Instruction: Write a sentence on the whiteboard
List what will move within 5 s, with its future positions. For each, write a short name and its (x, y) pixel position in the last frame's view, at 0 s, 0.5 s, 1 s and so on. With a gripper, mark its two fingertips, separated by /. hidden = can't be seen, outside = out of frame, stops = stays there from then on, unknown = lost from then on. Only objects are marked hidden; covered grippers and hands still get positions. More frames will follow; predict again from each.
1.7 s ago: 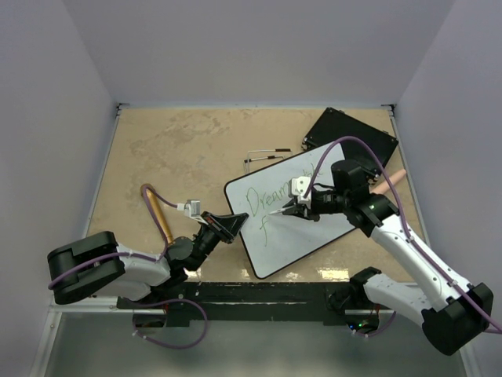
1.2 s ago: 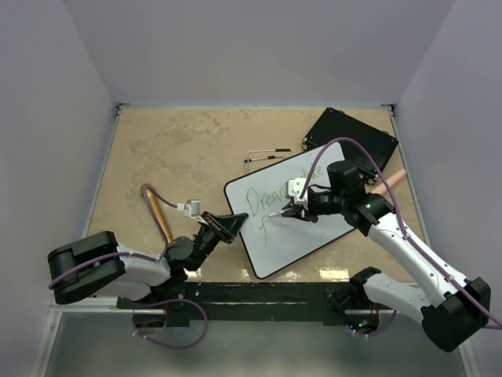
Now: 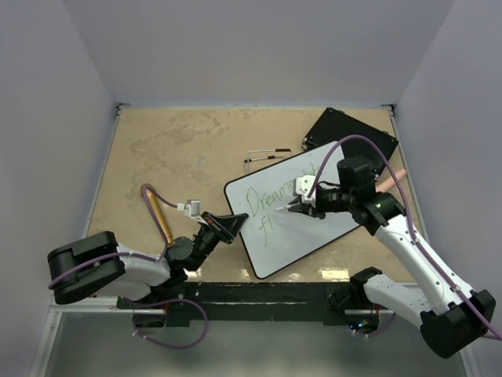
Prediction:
white marker pen: (290, 207) (288, 208) (289, 210) (288, 212) stops
robot's right gripper: (289, 207)/(289, 204) (286, 210)/(287, 207) (287, 211)/(287, 208) (287, 214)/(287, 211) stops

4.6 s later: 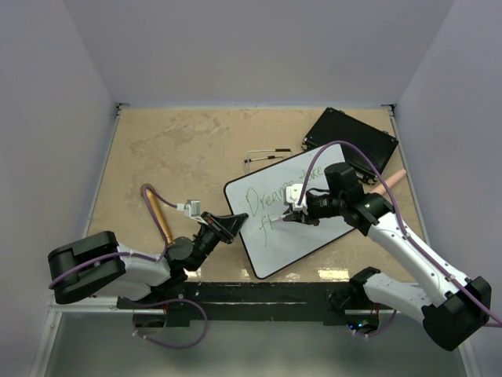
white marker pen: (285, 216) (286, 215) (289, 215) (290, 217) (294, 211) (295, 210) (295, 212) (294, 214) (295, 212) (296, 210) (297, 215)
robot's right gripper: (284, 217)/(284, 214) (286, 215)/(286, 212) (288, 215)/(288, 212) (288, 222)/(288, 219) (295, 210)/(295, 207) (293, 210)/(294, 207) (292, 214)/(292, 211) (293, 215)/(293, 212) (294, 208)/(294, 205) (295, 210)/(295, 207) (291, 227)/(291, 224)

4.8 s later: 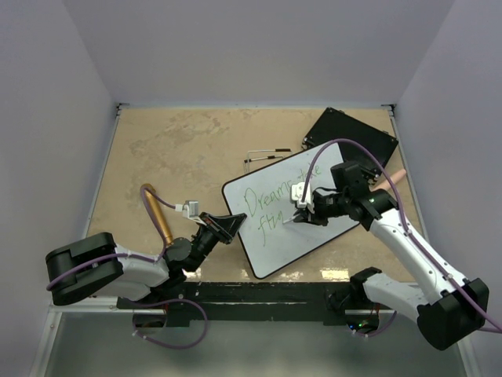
white marker pen: (296, 218) (298, 211) (300, 205) (301, 202) (301, 203) (300, 202) (299, 201) (299, 200) (298, 207) stops
robot's right gripper: (294, 219)/(294, 216) (288, 229)/(288, 226) (298, 206)/(298, 203) (301, 203)/(301, 200) (301, 204)/(301, 201) (300, 204)/(300, 201) (297, 202)/(297, 199) (297, 201)/(298, 198) (298, 208)/(298, 205) (295, 214)/(295, 211) (296, 210)/(297, 208)

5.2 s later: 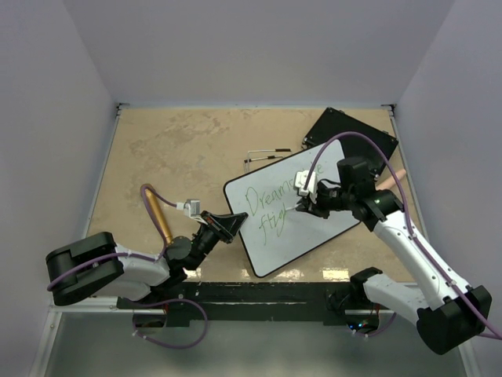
white marker pen: (299, 207) (302, 203) (304, 210) (302, 201) (304, 198) (305, 198) (304, 198) (306, 202) (309, 207) (313, 203) (318, 201)
robot's right gripper: (297, 206)/(298, 204) (300, 203)/(300, 201) (303, 211)/(304, 209) (300, 202)/(301, 199) (302, 199)/(303, 197) (303, 198)/(303, 195) (302, 197)/(302, 195) (304, 205)/(305, 203) (307, 208)/(308, 206) (311, 203)/(311, 200) (317, 200)/(318, 198)

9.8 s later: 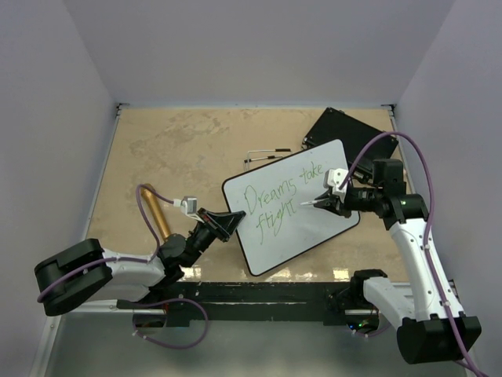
robot's right gripper: (315, 203)/(316, 200) (317, 201)/(318, 198) (313, 198)/(314, 195) (309, 197)/(309, 194) (311, 197)/(312, 195) (312, 204)/(313, 201) (312, 204)/(313, 201) (312, 193)/(312, 190) (315, 197)/(316, 194) (316, 201)/(317, 198) (317, 192)/(318, 190)

